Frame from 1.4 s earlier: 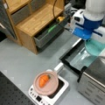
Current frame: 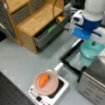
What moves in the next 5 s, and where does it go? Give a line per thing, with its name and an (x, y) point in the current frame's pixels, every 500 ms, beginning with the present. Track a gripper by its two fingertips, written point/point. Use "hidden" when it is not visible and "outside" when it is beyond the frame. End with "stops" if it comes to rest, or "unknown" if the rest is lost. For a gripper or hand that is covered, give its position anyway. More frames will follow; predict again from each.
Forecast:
gripper: (80, 37)/(92, 44) (79, 37)/(93, 44) (79, 37)/(92, 44) (78, 37)/(91, 43) (75, 37)/(88, 44) (70, 41)/(83, 48) (58, 45)/(70, 53) (44, 56)/(55, 66) (37, 61)/(48, 71) (35, 66)/(46, 76) (33, 68)/(43, 79)

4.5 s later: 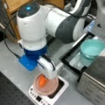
gripper: (35, 66)/(46, 76) (33, 68)/(43, 79) (33, 69)/(43, 79) (33, 69)/(43, 80) (34, 70)/(44, 80) (36, 70)/(46, 80) (37, 70)/(47, 80) (39, 71)/(49, 80) (40, 72)/(50, 82) (39, 73)/(49, 82) (39, 73)/(49, 83)

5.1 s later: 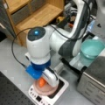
orange toy carrot: (44, 80) (44, 80) (44, 81) (44, 81) (44, 81) (43, 81) (43, 81) (43, 80) (44, 79) (44, 78) (45, 78)
gripper: (39, 73)/(49, 83) (39, 74)/(49, 84) (39, 75)/(49, 84) (39, 75)/(49, 85) (41, 78)/(47, 83) (41, 79)/(46, 83) (41, 79)/(46, 83) (41, 78)/(46, 83) (42, 76)/(46, 81) (42, 75)/(47, 79) (43, 75)/(48, 79)

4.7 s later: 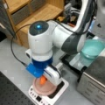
orange toy carrot: (45, 78) (45, 78) (46, 77) (48, 79) (54, 77) (60, 74) (70, 68) (65, 57) (64, 53) (69, 52) (76, 46)
gripper: (43, 75)/(47, 79) (43, 75)/(48, 79) (44, 74)/(49, 79) (48, 76)/(52, 81) (48, 74)/(51, 80) (57, 69)/(59, 76) (71, 63)/(72, 70) (66, 52)/(66, 58) (63, 48)/(62, 54) (69, 49)/(68, 55) (78, 42)/(76, 47)

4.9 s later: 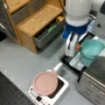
orange toy carrot: (75, 47) (81, 41) (85, 41) (88, 41) (90, 41) (91, 42) (93, 42) (92, 46) (90, 47) stops
gripper: (76, 44)/(74, 49) (83, 38)/(81, 43) (86, 38)/(84, 43) (90, 38)/(88, 43) (91, 38)/(90, 43) (93, 39)/(91, 44) (95, 40)/(93, 44) (96, 39)/(94, 46) (97, 37)/(93, 48) (98, 33)/(95, 43) (95, 29)/(96, 40)

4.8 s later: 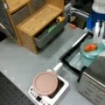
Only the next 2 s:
gripper: (97, 31)/(96, 42) (90, 27)/(93, 38) (82, 26)/(88, 36) (75, 29)/(84, 39) (71, 32)/(83, 40)

